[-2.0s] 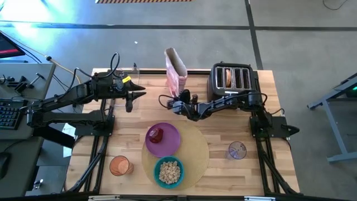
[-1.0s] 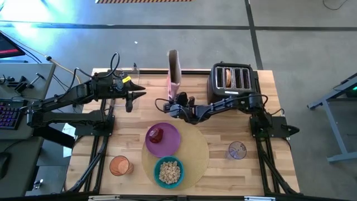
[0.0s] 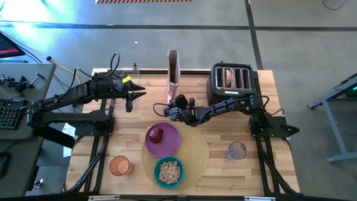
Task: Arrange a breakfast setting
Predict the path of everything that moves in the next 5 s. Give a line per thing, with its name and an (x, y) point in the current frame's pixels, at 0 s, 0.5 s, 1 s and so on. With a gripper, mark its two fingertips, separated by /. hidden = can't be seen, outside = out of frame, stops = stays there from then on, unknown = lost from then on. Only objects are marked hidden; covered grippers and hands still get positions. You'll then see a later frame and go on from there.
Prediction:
robot's right gripper: (169, 101)/(175, 99) (176, 106)/(182, 104) (189, 97)/(195, 94) (209, 80)/(215, 78) (223, 76)/(230, 75) (224, 76)/(230, 75) (224, 77)/(228, 76) (225, 77)/(227, 77) (227, 76)/(228, 76) (232, 73)/(234, 73) (232, 74)/(233, 74)

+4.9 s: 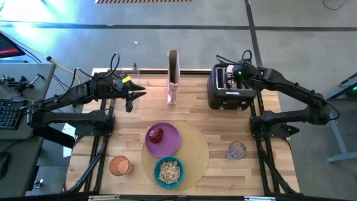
bagel half: (230, 73) hidden hidden (185, 127) (172, 138) (169, 142) (168, 142) stops
robot's right gripper: (233, 73)/(234, 73) (217, 88)/(218, 87) (199, 108)/(200, 107) (184, 125)/(185, 124) (176, 136)/(177, 136) (173, 140)/(174, 140) (172, 140)/(173, 140) (170, 138)/(172, 137) (168, 139)/(171, 137) (169, 137)/(173, 135) (169, 134)/(173, 132)

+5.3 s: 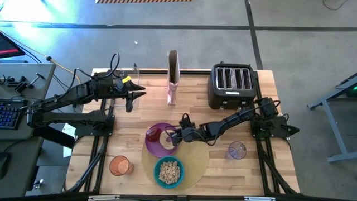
robot's right gripper: (170, 133)/(173, 131) (173, 131)/(177, 128) (186, 140)/(189, 136) (209, 140)/(212, 136) (228, 136)/(232, 133) (241, 141)/(247, 139) (241, 147)/(247, 145) (242, 147)/(248, 144) (242, 148)/(248, 146) (242, 148)/(246, 146) (243, 147)/(245, 147)

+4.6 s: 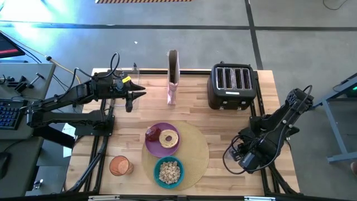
spoon with lavender handle: (235, 151) (235, 151) (235, 151) (235, 152) (235, 153) (235, 153) (236, 152) (237, 150) (239, 148) (236, 144) (233, 140)
robot's right gripper: (242, 148)/(246, 146) (243, 147)/(245, 147) (244, 147)/(244, 147) (245, 147)/(245, 147) (246, 148)/(246, 148) (246, 149)/(246, 149) (246, 148)/(246, 148) (248, 146)/(248, 146) (251, 141)/(251, 141) (254, 137)/(254, 137) (248, 131)/(248, 131)

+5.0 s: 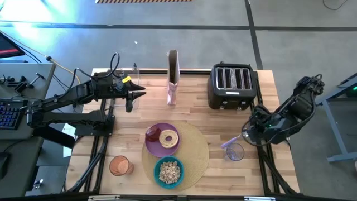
spoon with lavender handle: (233, 140) (216, 146) (204, 153) (198, 160) (193, 166) (191, 169) stops
robot's right gripper: (248, 131)/(248, 131) (228, 136)/(228, 136) (212, 140)/(212, 140) (201, 145)/(201, 145) (196, 154)/(196, 154) (193, 157)/(193, 157) (192, 155)/(192, 155) (191, 152)/(191, 152) (191, 152)/(192, 151) (192, 151)/(192, 149) (188, 138)/(188, 136)

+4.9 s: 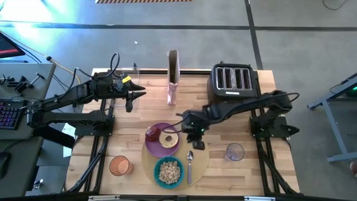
robot's left gripper: (145, 89)/(146, 92) (145, 89)/(146, 92) (145, 89)/(146, 92) (145, 89)/(146, 92) (145, 89)/(146, 92) (145, 89)/(146, 92) (145, 89)/(146, 92) (143, 88)/(144, 92) (125, 85)/(126, 89) (131, 90)/(131, 94) (138, 96)/(139, 99)
robot's right gripper: (188, 143)/(187, 141) (202, 124)/(202, 122) (217, 122)/(217, 120) (224, 123)/(224, 121) (227, 116)/(227, 114) (224, 109)/(224, 107) stops

